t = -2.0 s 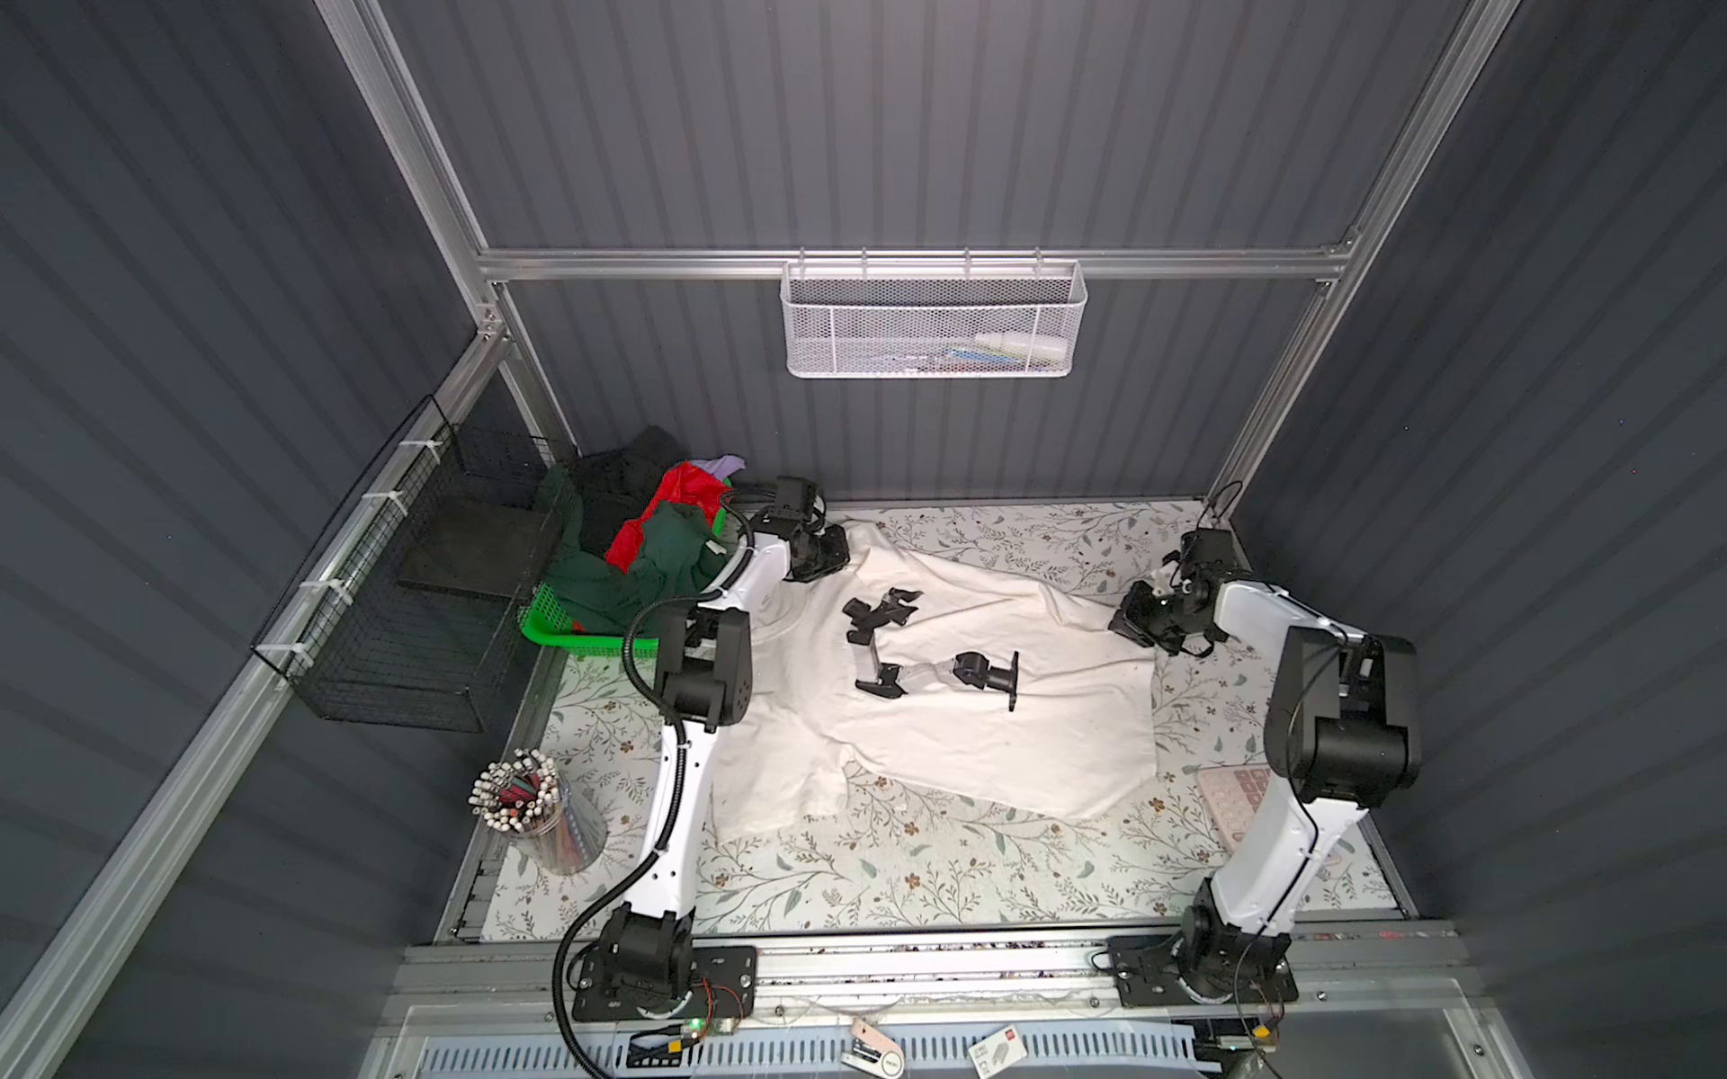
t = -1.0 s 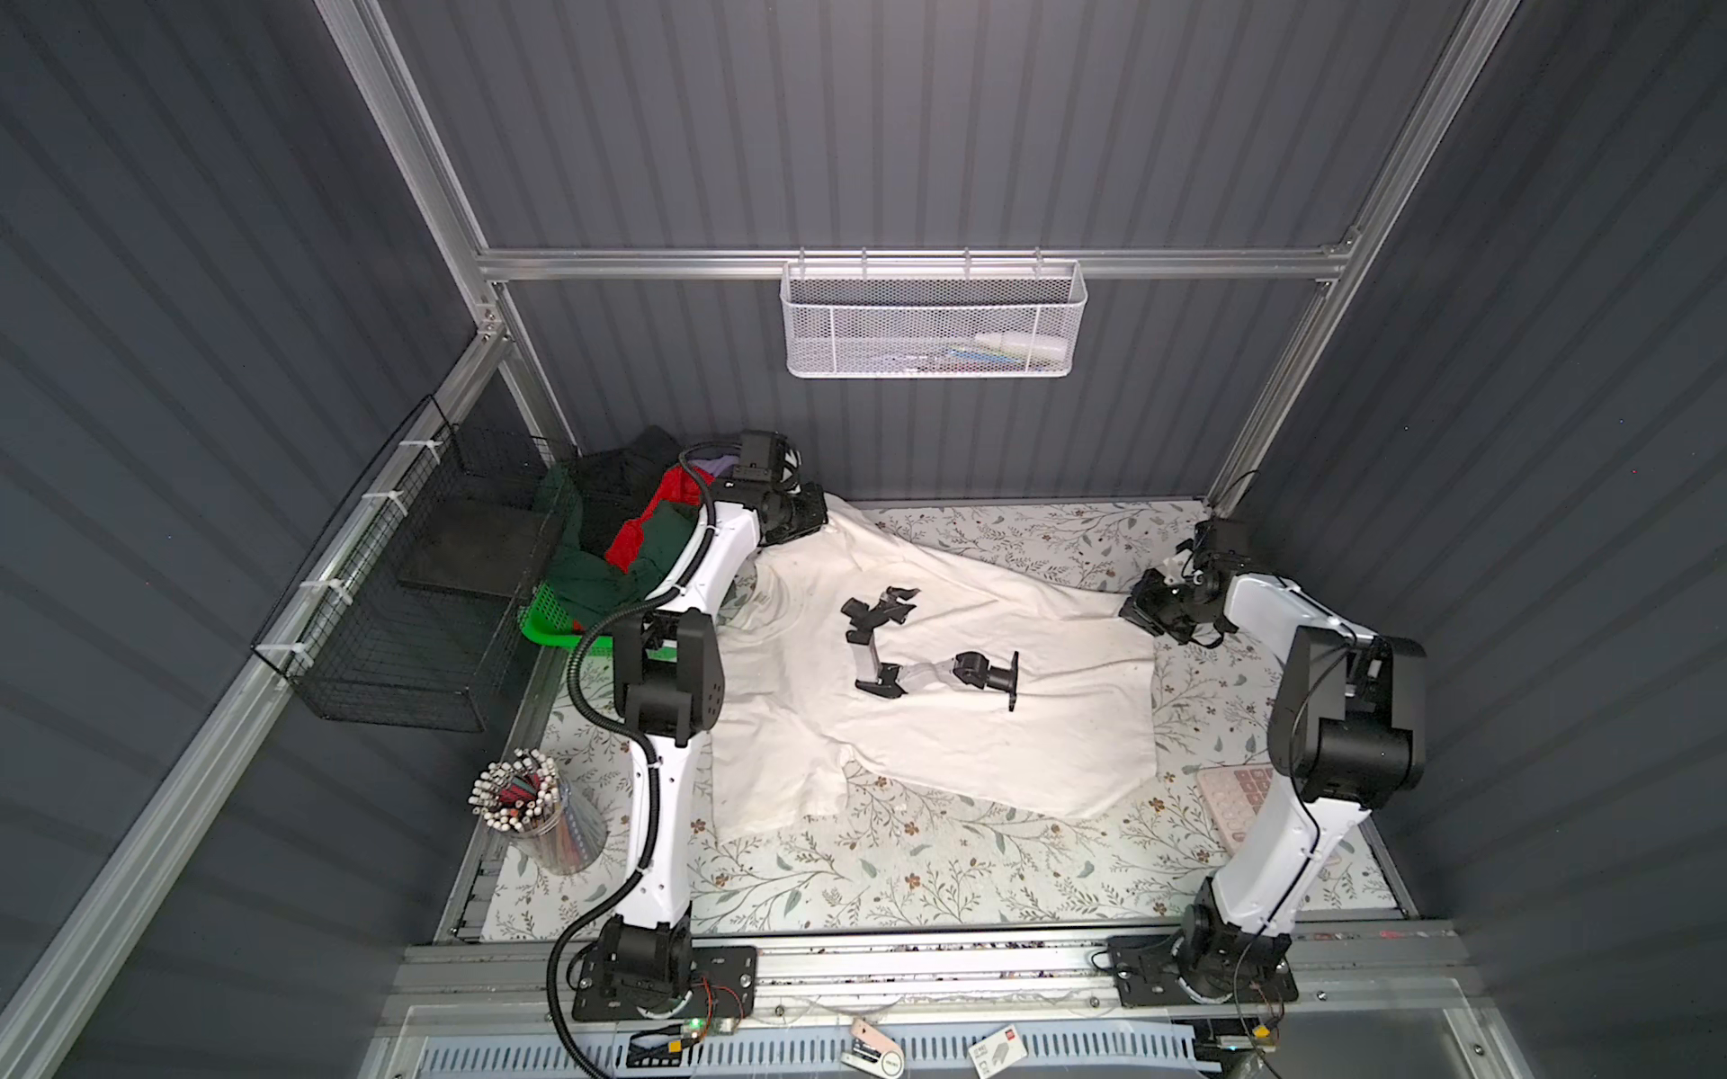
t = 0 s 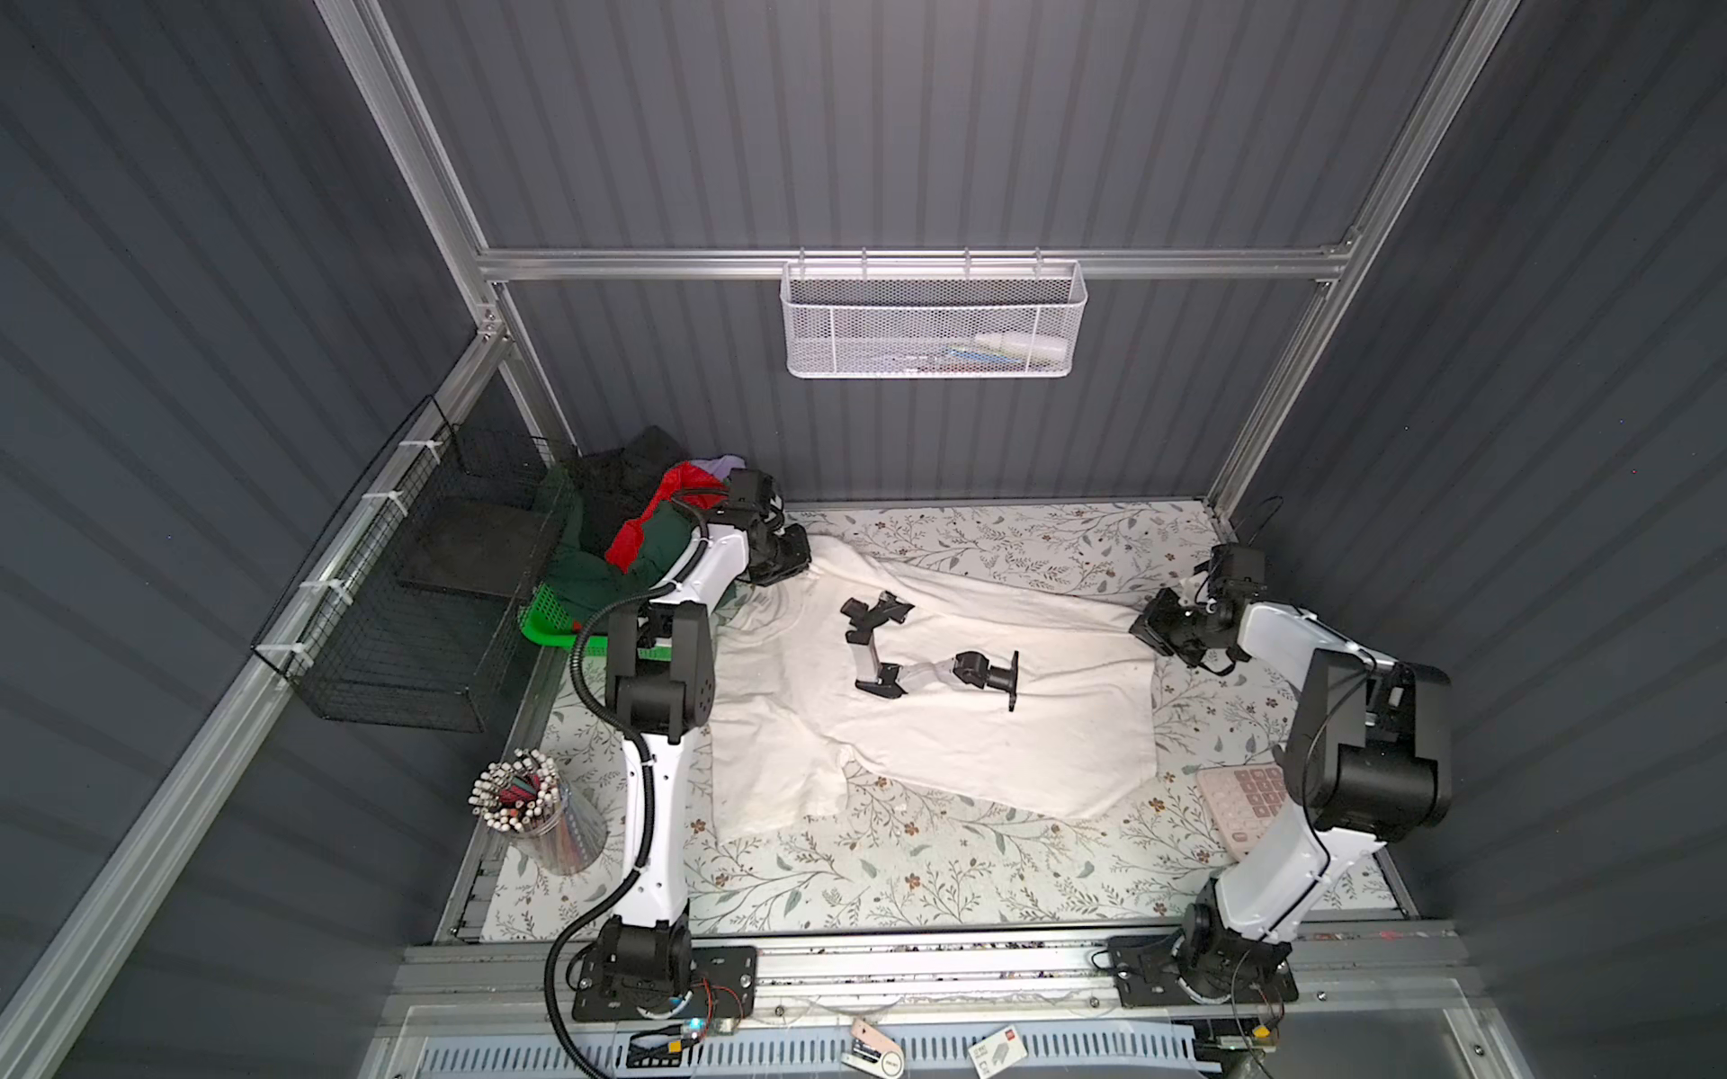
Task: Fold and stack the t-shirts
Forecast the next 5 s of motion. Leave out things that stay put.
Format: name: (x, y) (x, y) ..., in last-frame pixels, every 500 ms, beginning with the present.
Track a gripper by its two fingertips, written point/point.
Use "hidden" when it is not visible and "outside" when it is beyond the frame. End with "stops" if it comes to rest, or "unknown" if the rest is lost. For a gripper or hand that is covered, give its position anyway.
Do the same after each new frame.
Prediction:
robot's left gripper: (809, 565)/(810, 565) (808, 554)/(808, 554) (790, 596)/(825, 578) (797, 588)/(822, 576) (814, 582)/(827, 575) (823, 579)/(823, 579) (821, 555)/(821, 555) (813, 582)/(814, 582) (792, 576)/(832, 561) (810, 591)/(859, 578) (834, 609)/(863, 598)
robot's right gripper: (1133, 629)/(1133, 629) (1132, 645)/(1132, 646) (1088, 630)/(1117, 652) (1035, 635)/(1064, 651) (1040, 647)/(1070, 663) (1049, 652)/(1079, 667) (1025, 658)/(1055, 670) (1009, 669)/(1040, 679) stops

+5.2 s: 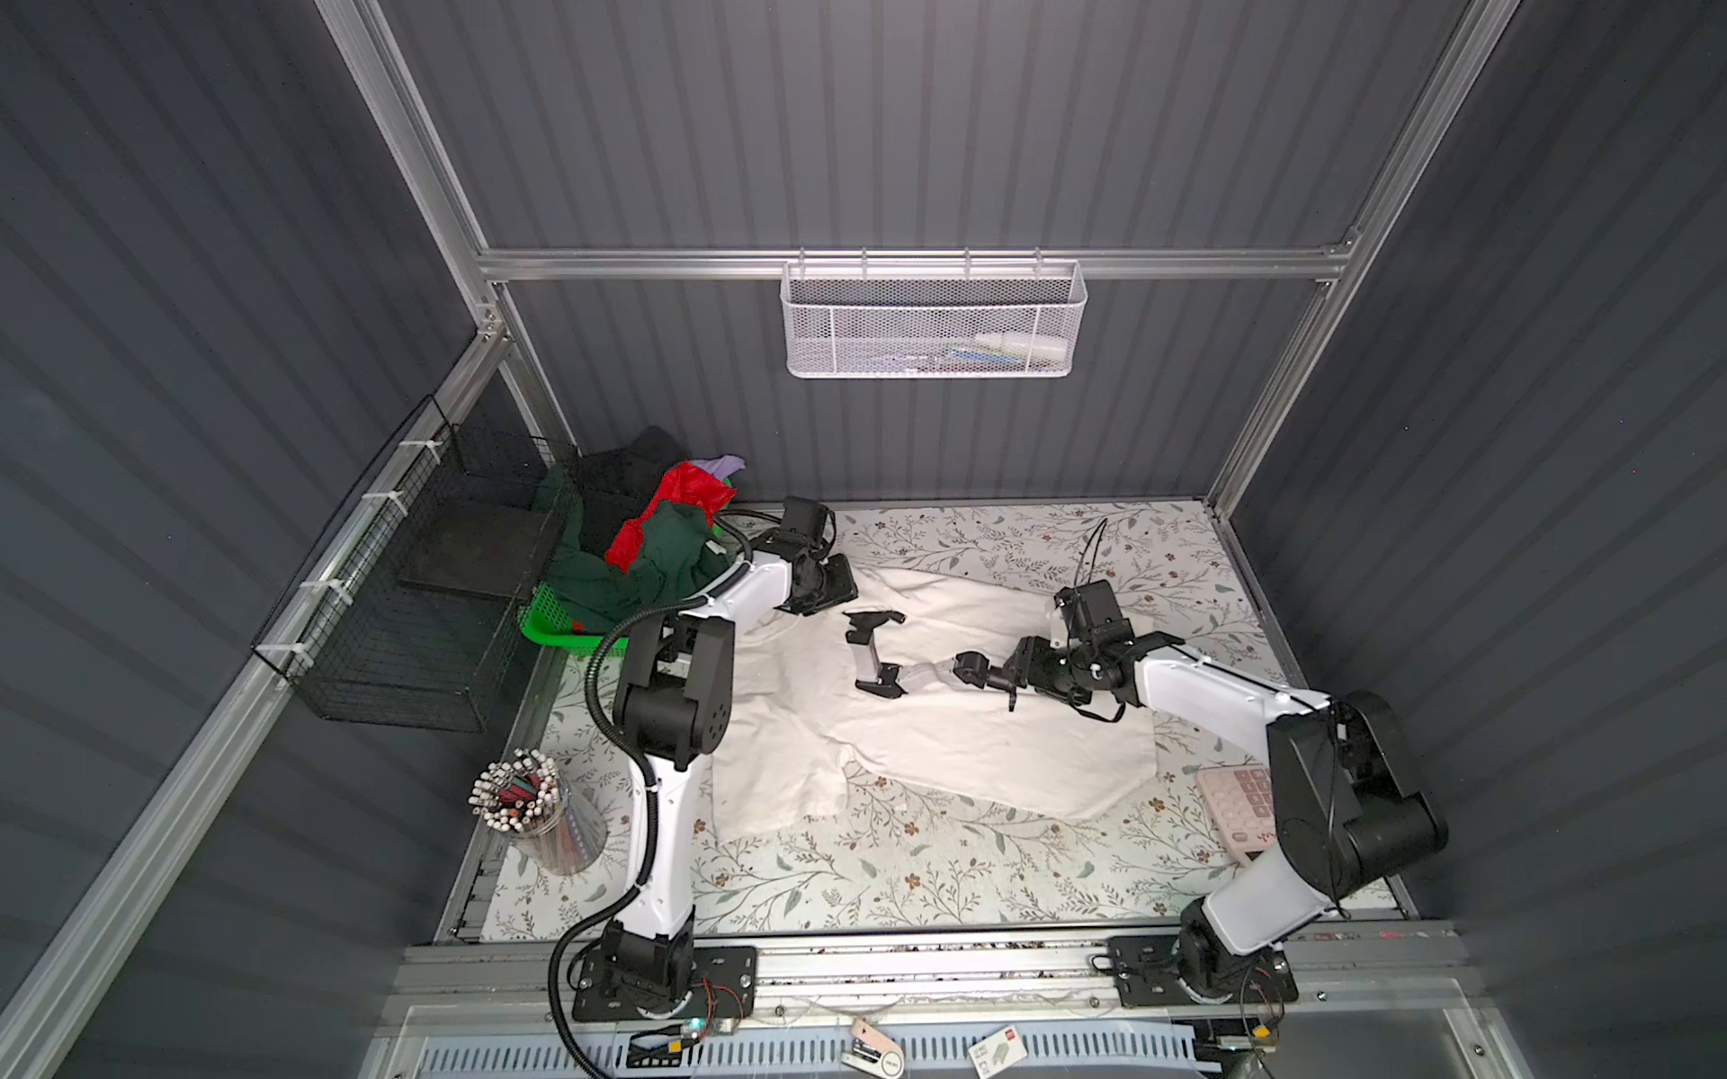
robot's left gripper: (837, 599)/(862, 590) (848, 597)/(854, 595) (851, 591)/(851, 591) (854, 602)/(856, 601) (821, 643)/(854, 636) (771, 604)/(796, 590) (794, 600)/(813, 589) (809, 587)/(809, 587) (808, 578)/(808, 578) (795, 557)/(800, 554) (765, 590)/(803, 569)
robot's right gripper: (1004, 669)/(1035, 680) (1008, 669)/(1038, 679) (1009, 669)/(1040, 679) (1009, 669)/(1040, 679) (1010, 672)/(1041, 683) (1013, 671)/(1045, 680) (1017, 667)/(1049, 676) (1019, 668)/(1051, 678) (1022, 671)/(1054, 681) (1023, 675)/(1055, 685) (967, 672)/(1002, 678)

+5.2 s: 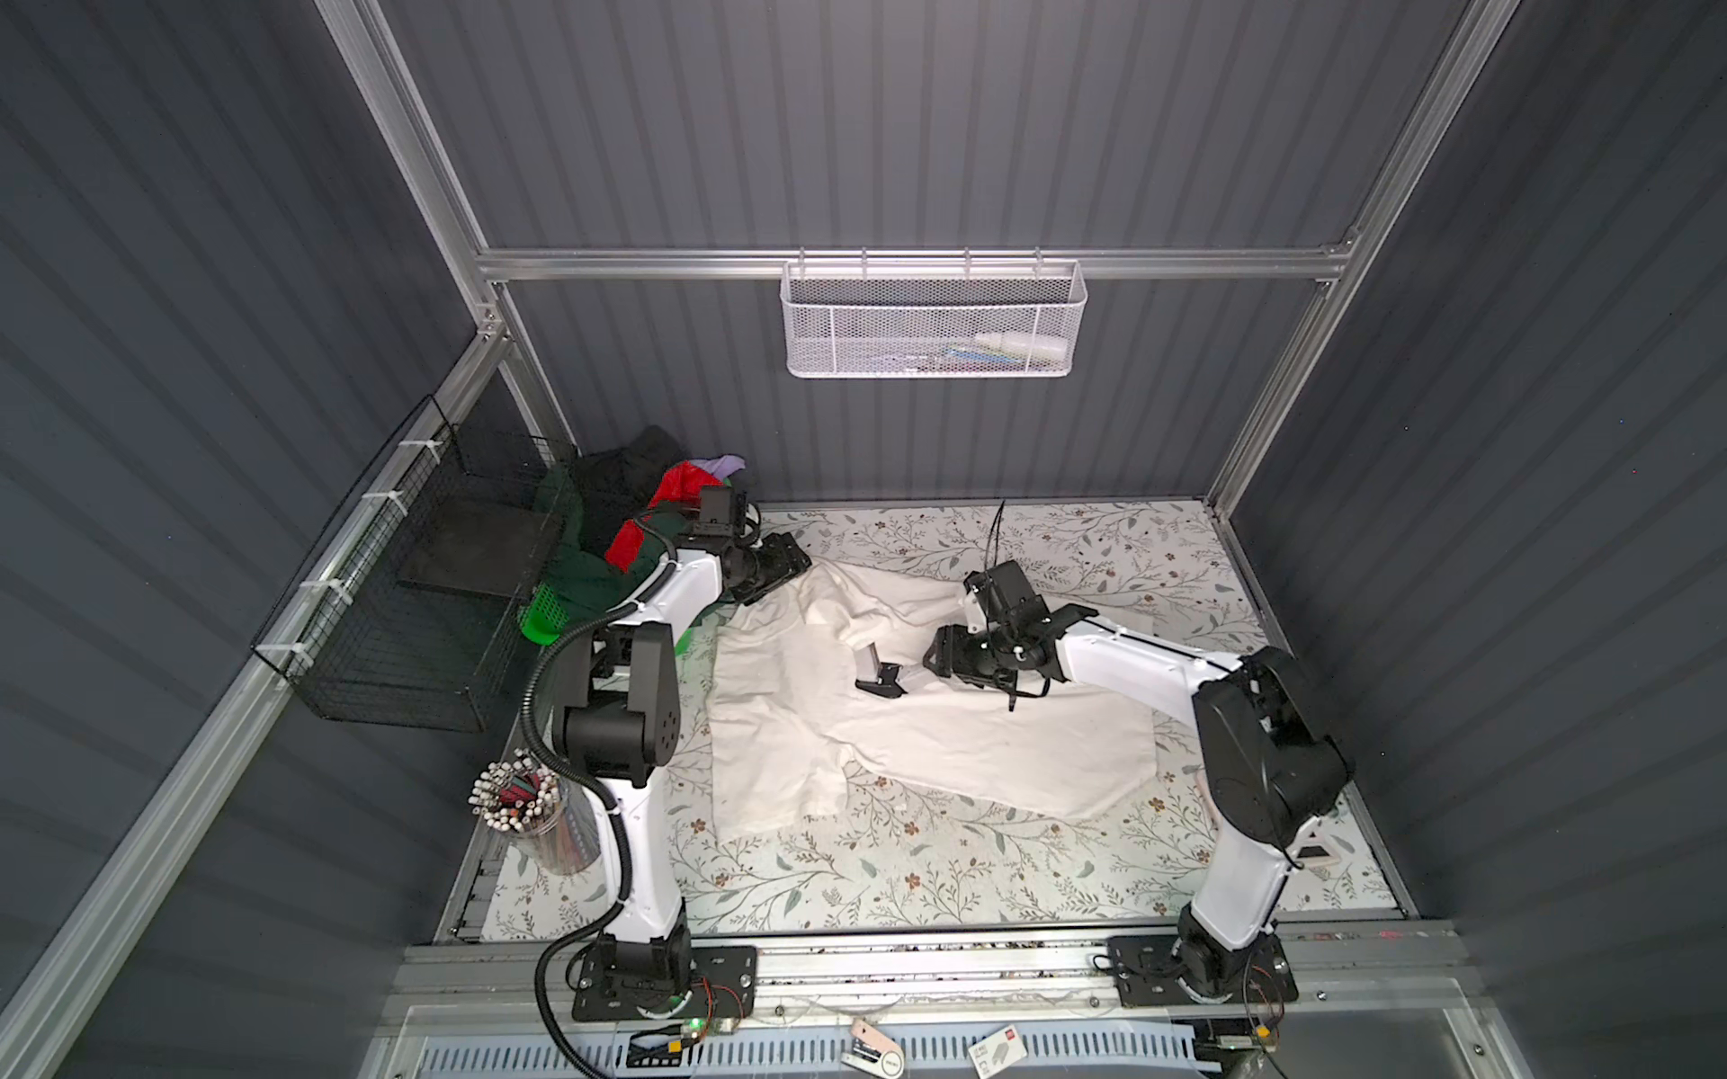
robot's left gripper: (783, 583)/(816, 563) (815, 612)/(839, 598) (811, 614)/(836, 601) (812, 614)/(834, 602) (823, 611)/(831, 606) (826, 611)/(830, 609) (821, 605)/(826, 602) (810, 605)/(819, 601) (839, 633)/(860, 626) (853, 652)/(872, 648) (839, 638)/(859, 635)
robot's right gripper: (924, 661)/(956, 667) (850, 645)/(875, 648) (851, 651)/(874, 652) (850, 647)/(872, 648) (856, 644)/(868, 644) (860, 641)/(860, 641) (876, 635)/(876, 635) (888, 642)/(888, 642) (927, 648)/(961, 652) (984, 684)/(1019, 692) (989, 680)/(1023, 689)

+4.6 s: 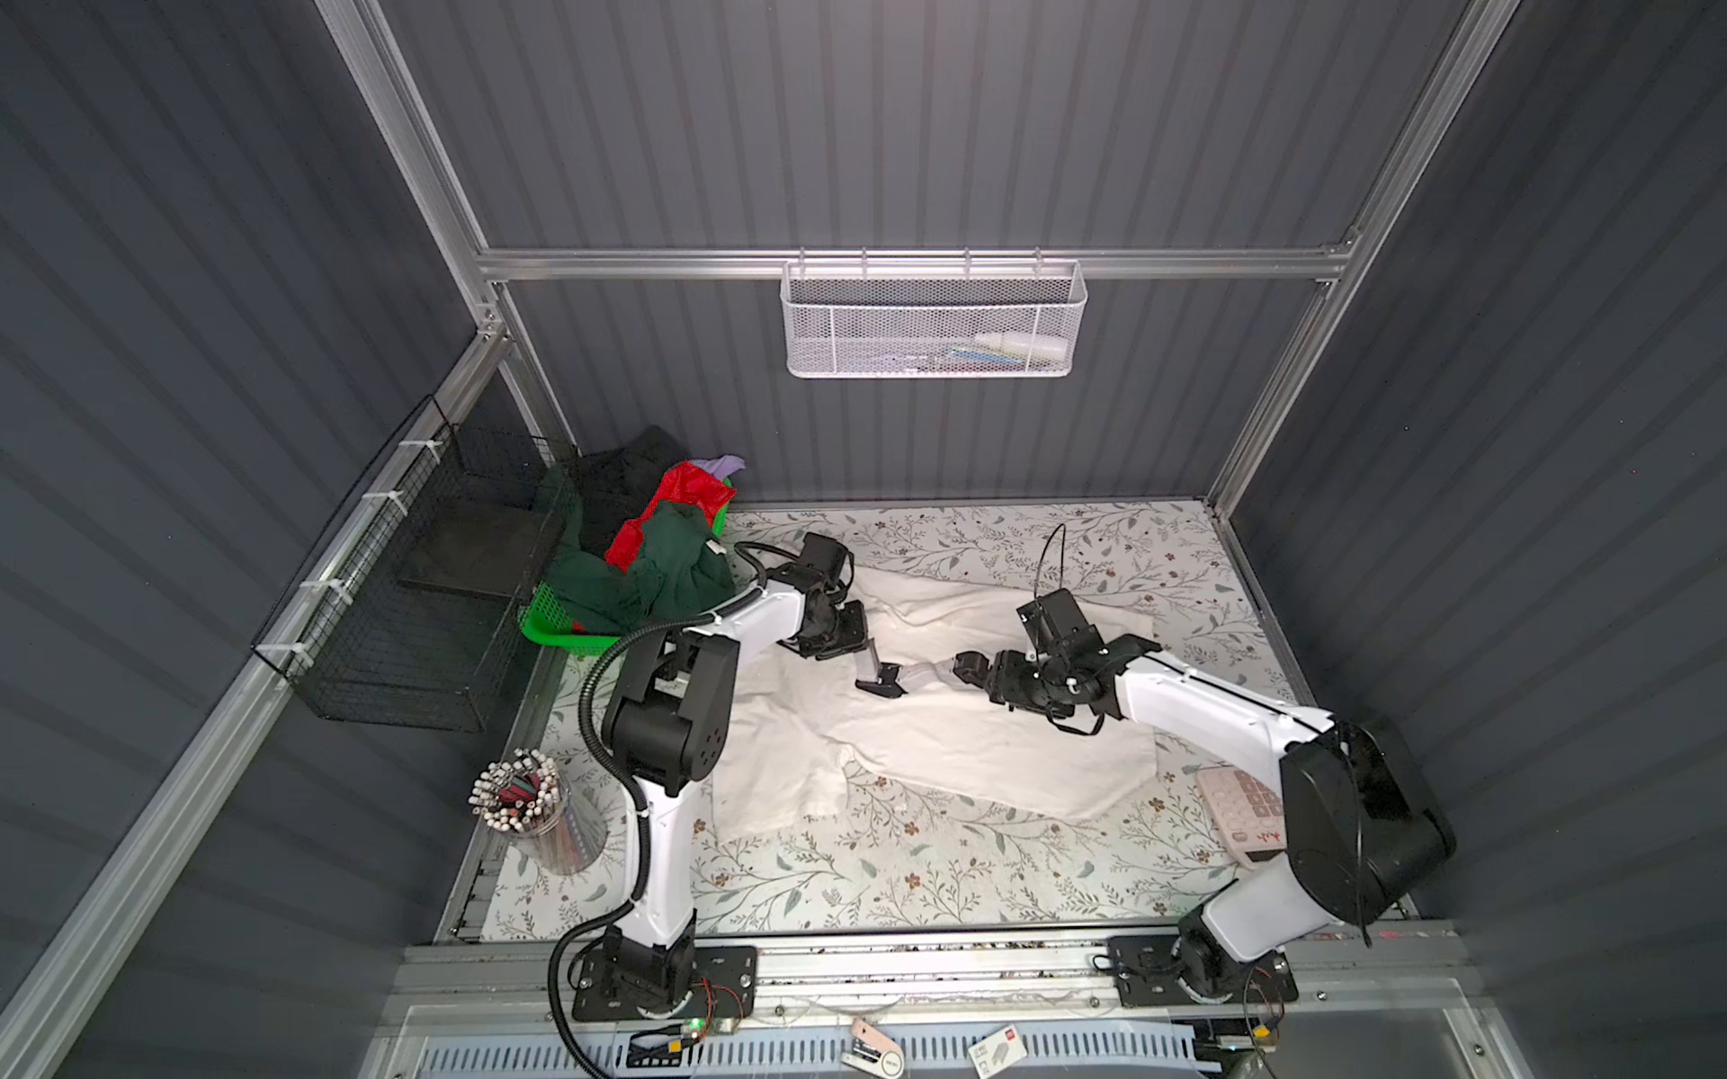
robot's left gripper: (852, 649)/(871, 644) (838, 636)/(858, 633) (841, 628)/(860, 626) (853, 624)/(853, 624) (856, 614)/(857, 614) (832, 653)/(865, 650) (806, 643)/(830, 637) (821, 637)/(836, 632) (830, 623)/(831, 623) (827, 621)/(827, 621) (815, 624)/(815, 624)
robot's right gripper: (987, 685)/(1022, 693) (989, 680)/(1022, 689) (987, 680)/(1020, 689) (990, 681)/(1023, 690) (1013, 692)/(1047, 701) (1044, 709)/(1082, 721) (1099, 766)/(1142, 790) (1113, 779)/(1156, 806) stops

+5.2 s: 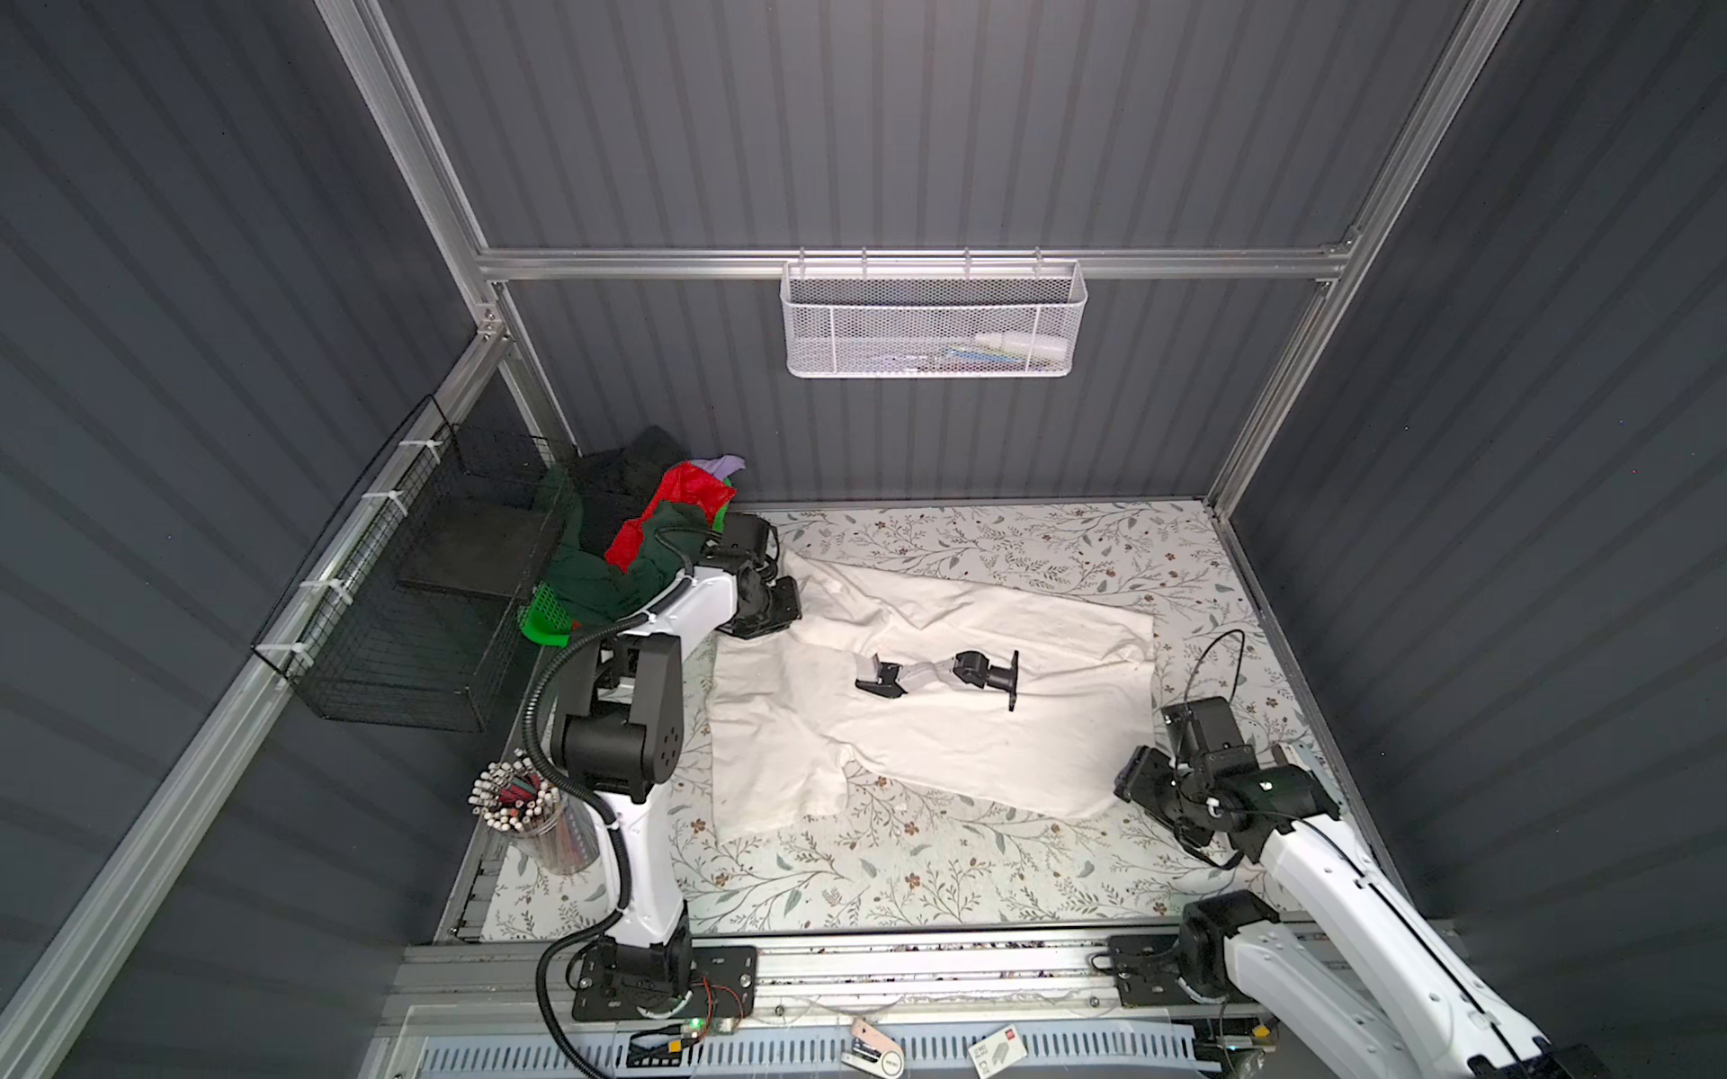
robot's left gripper: (796, 621)/(796, 621) (781, 625)/(781, 625) (763, 639)/(793, 629) (733, 677)/(796, 660) (699, 767)/(758, 745) (730, 764)/(751, 756) (746, 757)/(746, 757) (772, 691)/(772, 691) (789, 669)/(789, 668) (790, 640)/(790, 640) (787, 616)/(787, 616)
robot's right gripper: (1120, 779)/(1161, 806) (1128, 783)/(1170, 812) (1130, 776)/(1192, 824) (1129, 777)/(1169, 811) (1102, 784)/(1137, 810) (1090, 797)/(1119, 816) (1098, 804)/(1098, 804) (1100, 791)/(1100, 791) (1098, 766)/(1098, 766) (1094, 747)/(1094, 747) (1100, 730)/(1100, 730)

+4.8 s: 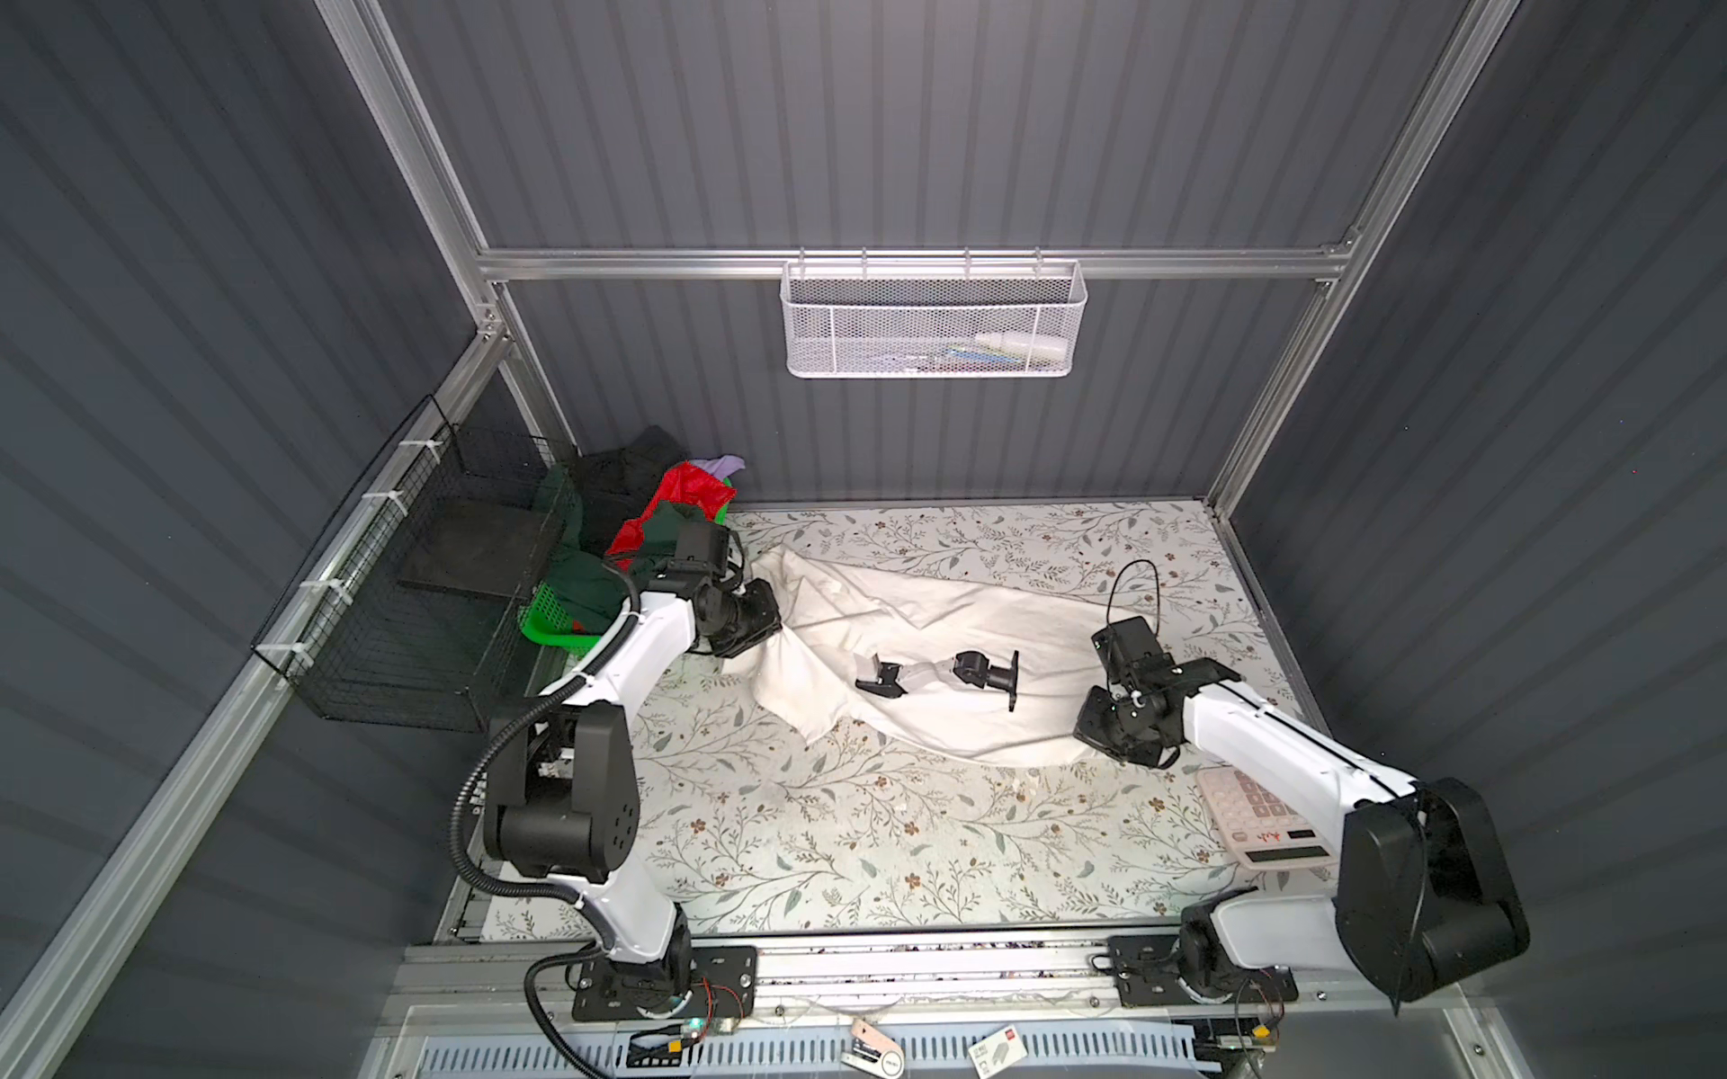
robot's left gripper: (783, 628)/(783, 628) (788, 602)/(789, 602) (791, 605)/(792, 605) (778, 618)/(821, 584) (798, 635)/(843, 603) (800, 642)/(845, 610) (799, 643)/(845, 611) (777, 650)/(829, 622) (764, 660)/(819, 635) (762, 669)/(817, 645) (767, 682)/(817, 663)
robot's right gripper: (1097, 740)/(1097, 740) (1101, 716)/(1101, 716) (1093, 695)/(1109, 704) (1105, 714)/(1128, 725) (1094, 732)/(1117, 741) (1098, 722)/(1119, 728) (1102, 708)/(1122, 714) (1120, 706)/(1124, 707) (1137, 703)/(1138, 704) (1121, 699)/(1164, 716) (1120, 664)/(1183, 695)

